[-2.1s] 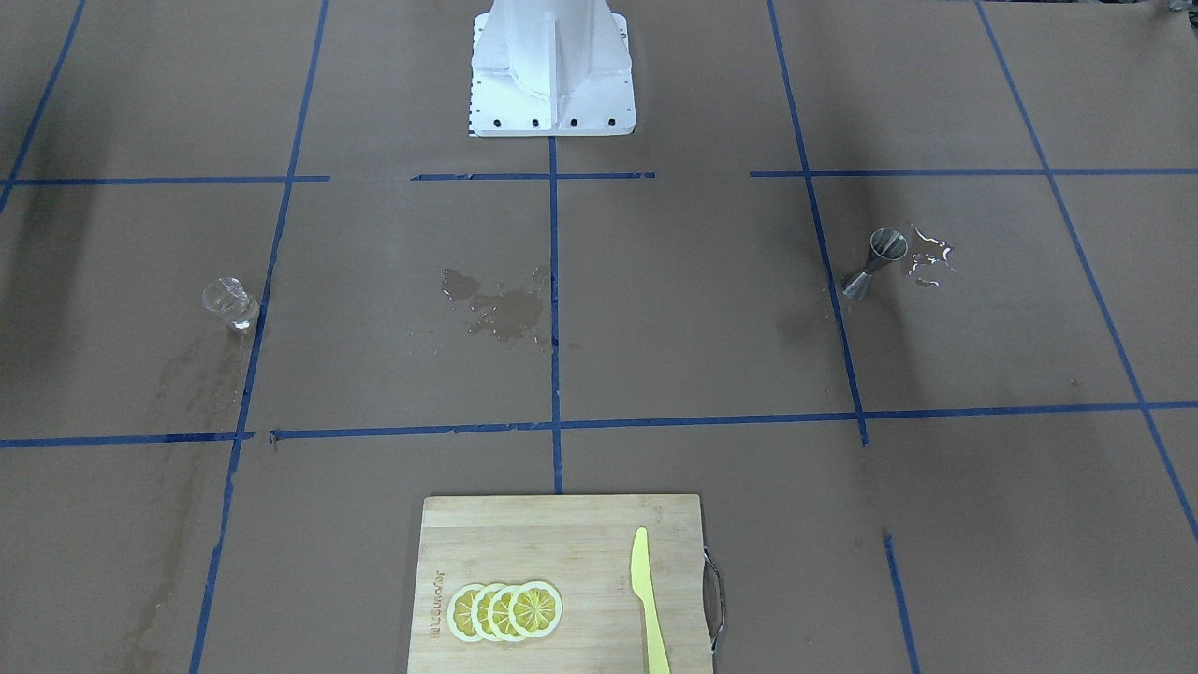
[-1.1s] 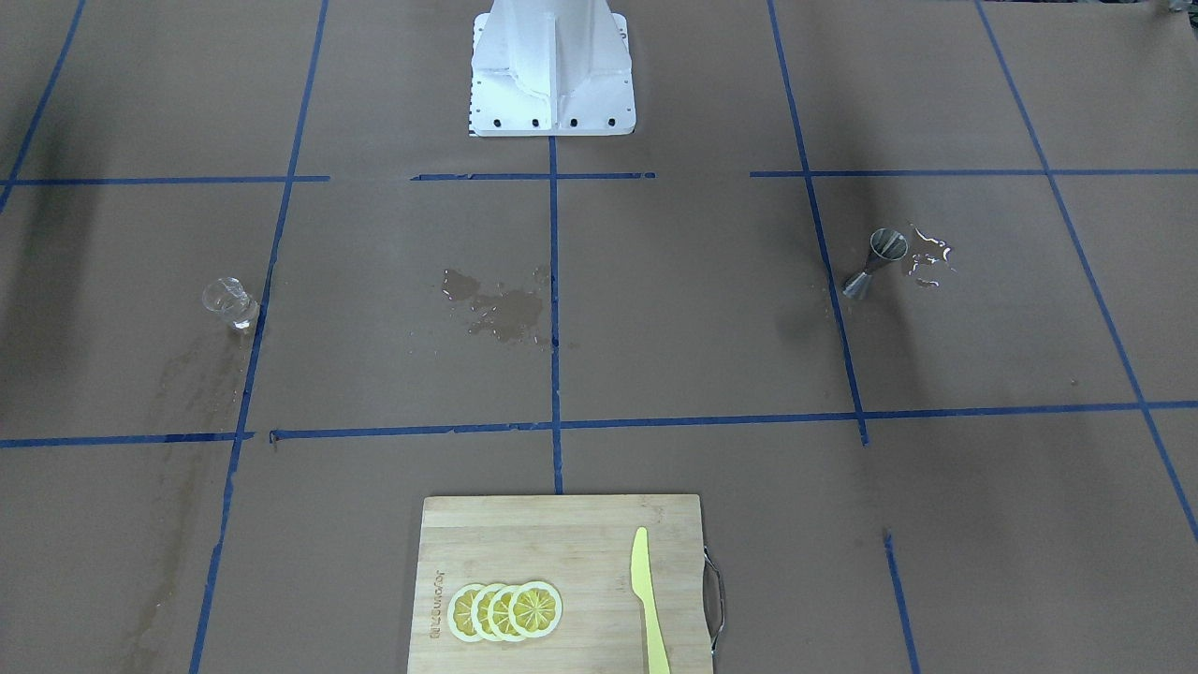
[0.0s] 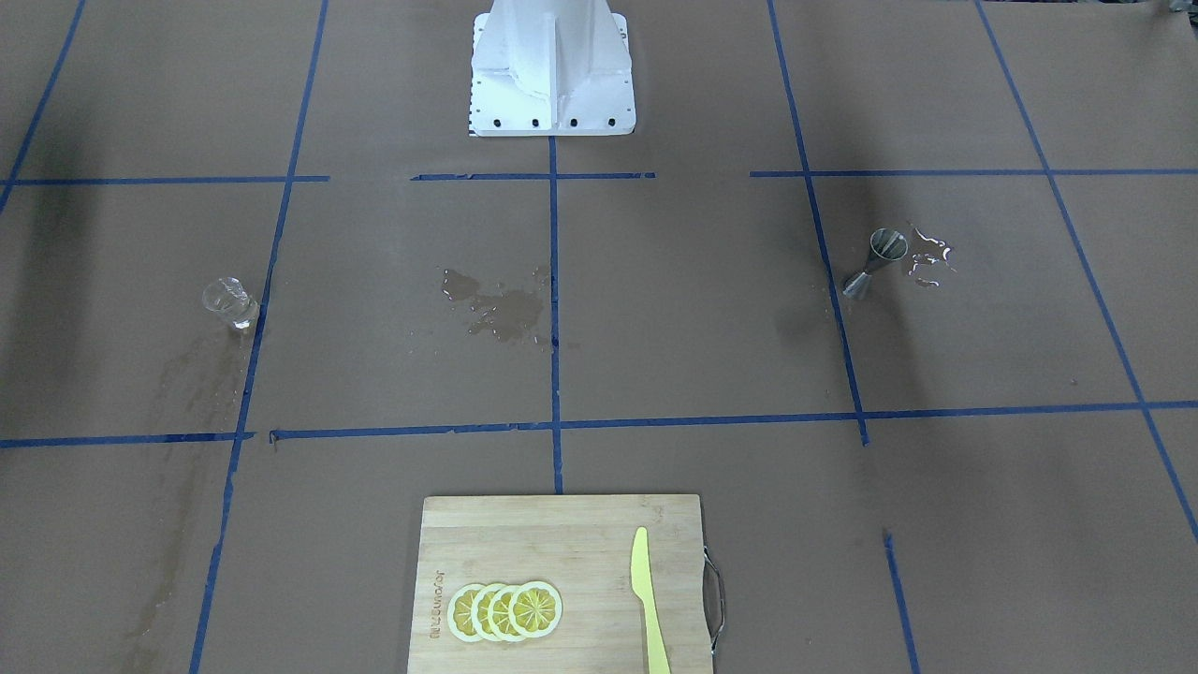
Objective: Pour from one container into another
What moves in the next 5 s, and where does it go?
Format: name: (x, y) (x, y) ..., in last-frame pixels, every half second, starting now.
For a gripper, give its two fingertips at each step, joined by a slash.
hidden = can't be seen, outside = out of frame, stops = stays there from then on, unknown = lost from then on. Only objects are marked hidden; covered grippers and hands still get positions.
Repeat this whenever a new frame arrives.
robot's left gripper: outside outside outside outside/(1175, 260) (1129, 299)/(1050, 264) (1041, 267)/(970, 235) (980, 245)/(911, 220) (942, 241)/(876, 224) (924, 251)/(860, 235) (907, 266)/(845, 251) (901, 274)/(840, 260)

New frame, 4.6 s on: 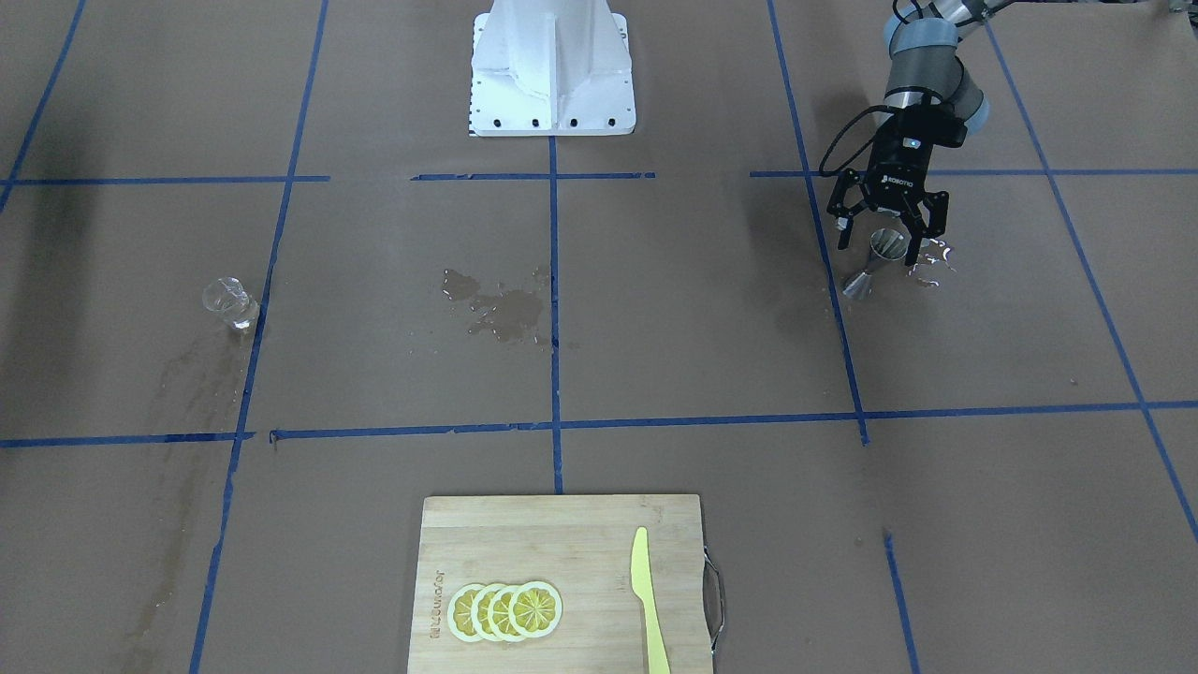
steel jigger: (874, 262) (874, 262) (874, 262) (874, 262) (875, 261) (877, 258) (875, 251) (869, 238) (863, 226) stops
robot's left gripper: (904, 269)/(842, 254) (901, 274)/(841, 261) (894, 279)/(847, 269) (889, 280)/(851, 271) (888, 281)/(854, 274) (879, 280)/(865, 277) (868, 268)/(854, 264) (857, 248)/(844, 242) stops

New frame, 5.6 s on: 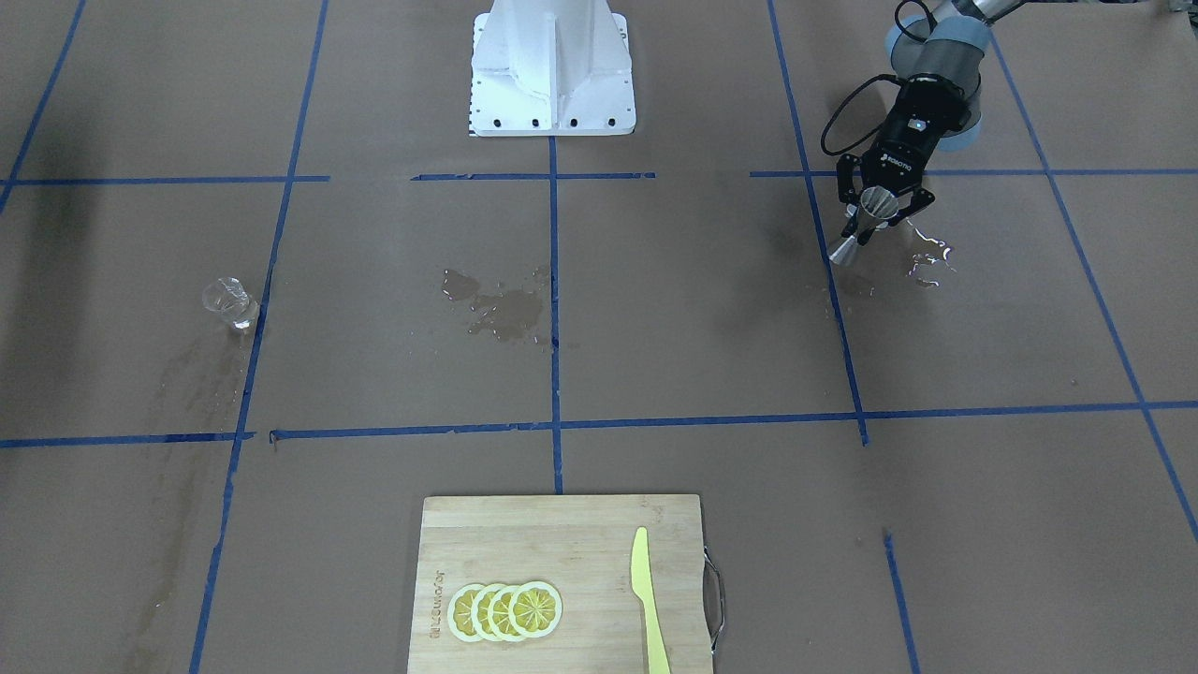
steel jigger: (865, 223) (852, 218) (839, 214) (794, 229) (715, 266) (648, 290) (615, 281) (582, 273) (556, 266) stops
robot's left gripper: (859, 242)/(845, 235) (851, 232)/(837, 225) (847, 232)/(835, 223) (772, 245)/(764, 234) (698, 286)/(694, 274) (638, 323)/(635, 310) (582, 305)/(580, 291) (558, 291)/(557, 277) stops
robot's right gripper: outside outside outside outside outside outside outside outside outside (110, 255)/(39, 252) (208, 261)/(141, 253)

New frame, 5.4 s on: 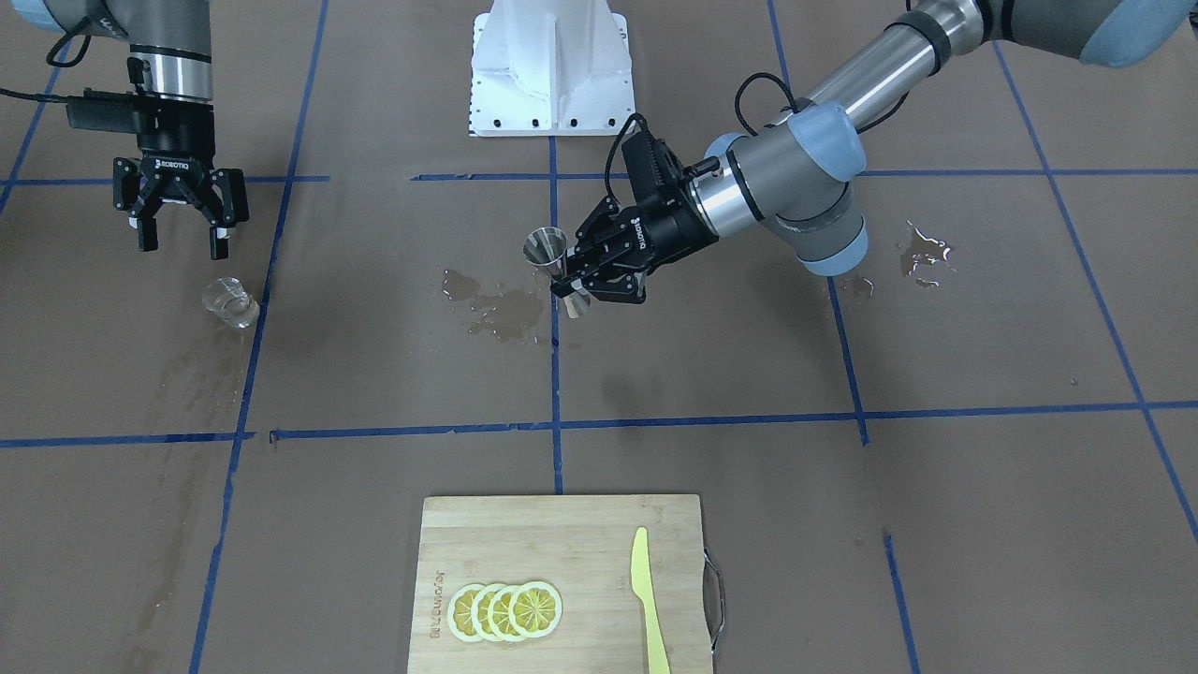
robot's right gripper: (222, 261)/(156, 252) (236, 271)/(169, 264) (242, 281)/(175, 274) (245, 283)/(177, 275) (267, 296)/(199, 287) (257, 300)/(189, 290) (260, 305)/(193, 294) (260, 309)/(196, 298) (259, 311)/(210, 304) (256, 315)/(211, 308) (250, 317)/(213, 311)

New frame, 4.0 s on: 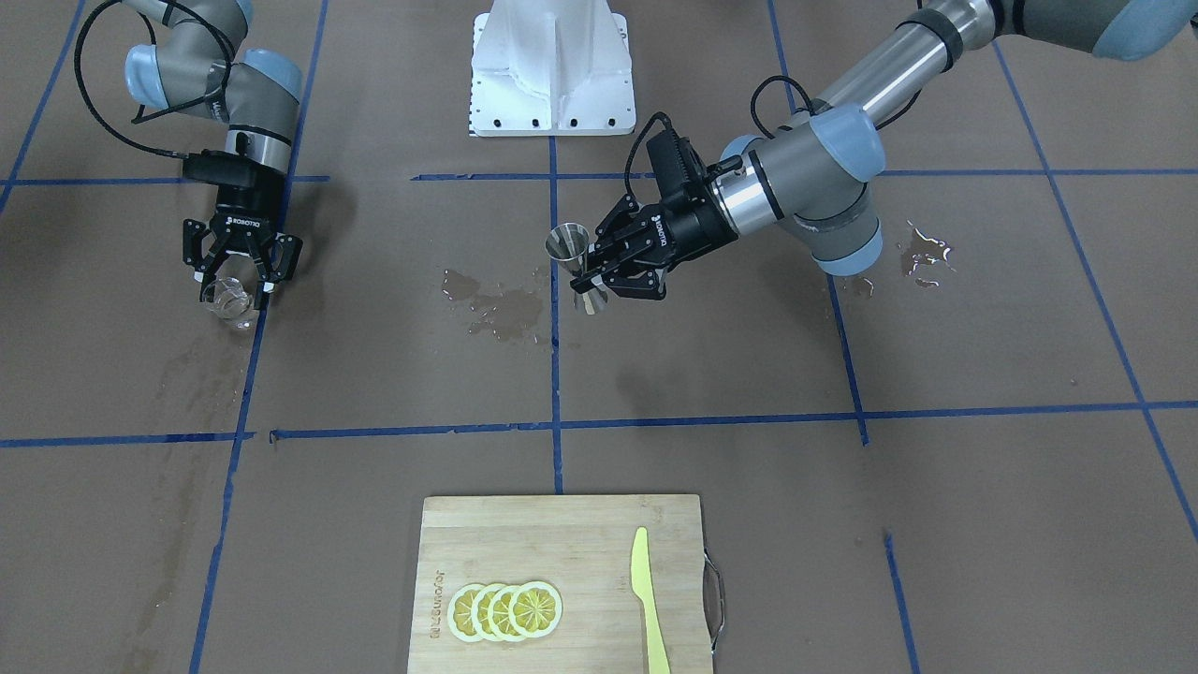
small clear glass cup: (230, 303) (229, 303) (229, 302) (234, 295) (246, 283) (284, 276) (343, 274) (386, 266) (419, 254) (451, 242) (468, 234)
robot's right gripper: (260, 312)/(211, 304) (255, 315)/(211, 308) (250, 317)/(214, 311) (253, 311)/(216, 306) (273, 291)/(231, 291) (315, 290)/(269, 293) (367, 287)/(320, 292) (429, 281)/(382, 282) (458, 268)/(413, 269) (478, 257)/(435, 258) (489, 249)/(448, 248)

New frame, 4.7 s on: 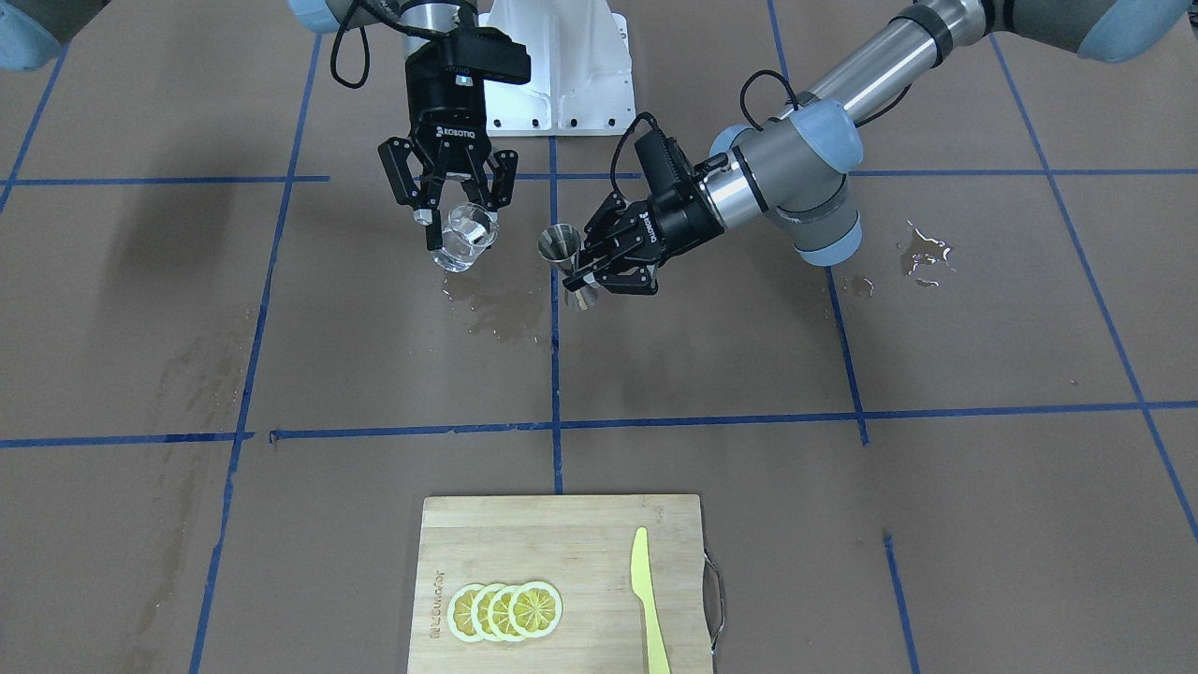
steel jigger: (567, 262) (563, 259) (558, 256) (553, 254) (547, 251) stops
small clear glass cup: (466, 236) (470, 233) (474, 230) (475, 229) (474, 230) (474, 230) (475, 227) (477, 224) (479, 220) stops
robot's left gripper: (567, 285)/(563, 272) (561, 284)/(557, 270) (554, 277)/(550, 264) (545, 273)/(541, 259) stops
robot's right gripper: (484, 253)/(442, 253) (491, 245)/(451, 243) (493, 244)/(454, 240) (491, 247)/(454, 243) (488, 250)/(451, 246) (487, 247)/(451, 242) (492, 242)/(458, 237) (491, 241)/(459, 234) (493, 235)/(465, 226) stops

